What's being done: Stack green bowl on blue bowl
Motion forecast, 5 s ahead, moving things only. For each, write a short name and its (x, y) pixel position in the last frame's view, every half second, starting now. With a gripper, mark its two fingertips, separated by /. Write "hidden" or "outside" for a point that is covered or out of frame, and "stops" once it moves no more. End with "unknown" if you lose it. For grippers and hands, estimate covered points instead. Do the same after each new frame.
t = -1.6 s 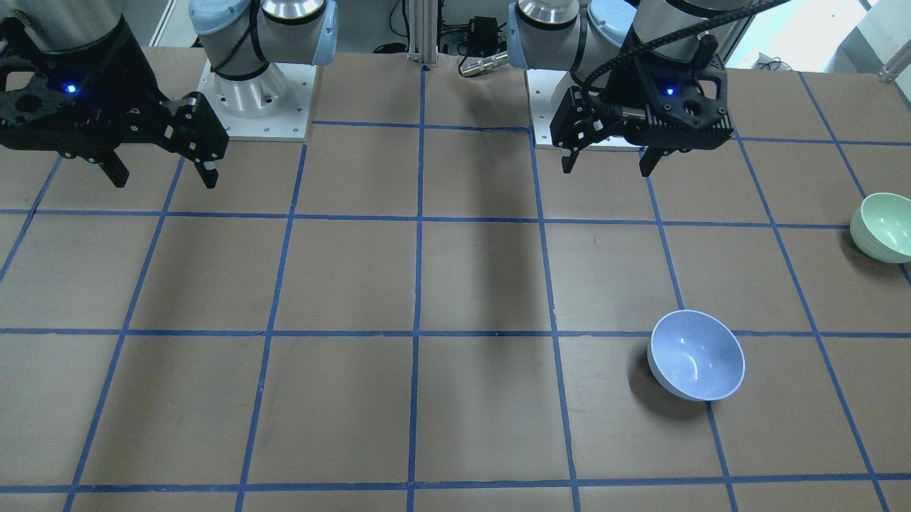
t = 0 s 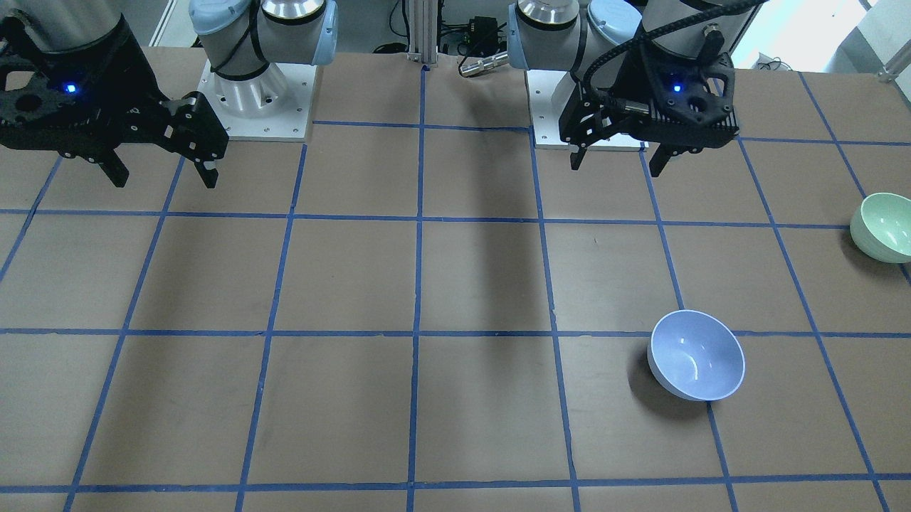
robot's left gripper: (648, 172)/(576, 166) (765, 178)/(691, 160) (873, 180)/(803, 156) outside/(868, 154) outside/(903, 165) outside outside/(907, 176) (897, 224)/(884, 187) (890, 218)/(877, 183) (879, 215)/(870, 190) (872, 207)/(871, 204)

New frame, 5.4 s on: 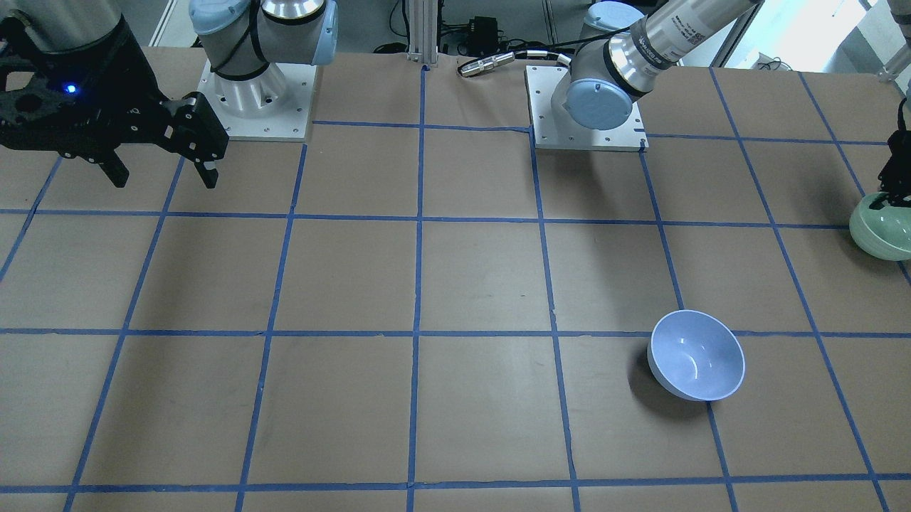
green bowl: (885, 226) (893, 227) (901, 227) (905, 229) (885, 257) (865, 285) (842, 313) (778, 335) (745, 341) (714, 345) (707, 346)
robot's left gripper: (873, 208)/(872, 205) (876, 207)/(875, 204) (898, 202)/(897, 200) outside outside (889, 248)/(887, 246) (798, 275)/(796, 272) (749, 292)/(747, 289) (714, 306)/(714, 303) (689, 310)/(689, 307) (689, 310)/(688, 307)

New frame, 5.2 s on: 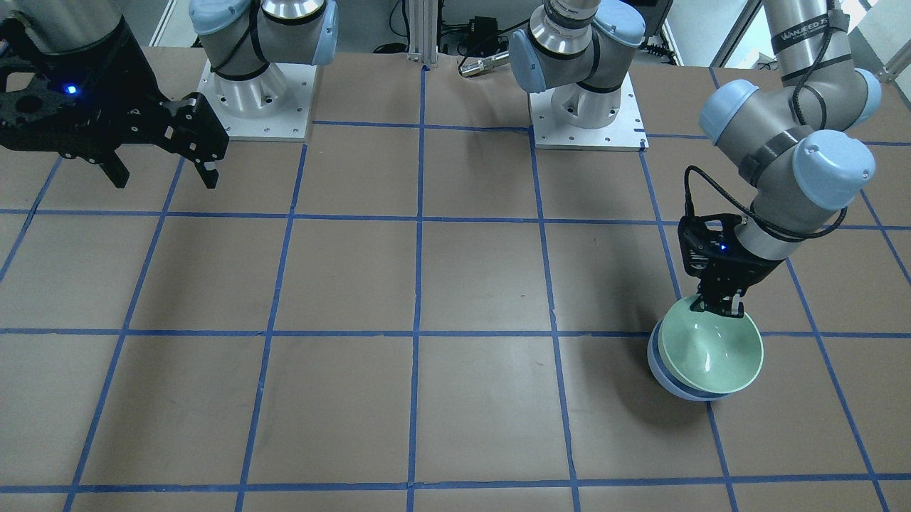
robot's left gripper: (696, 308)/(696, 306) (697, 307)/(696, 304) (694, 308)/(693, 306) (699, 319)/(692, 294) (731, 313)/(712, 264) (765, 240)/(728, 189) (737, 194)/(681, 149) (674, 182)/(604, 155) (620, 189)/(548, 179) (617, 184)/(546, 180) (617, 181)/(546, 178)

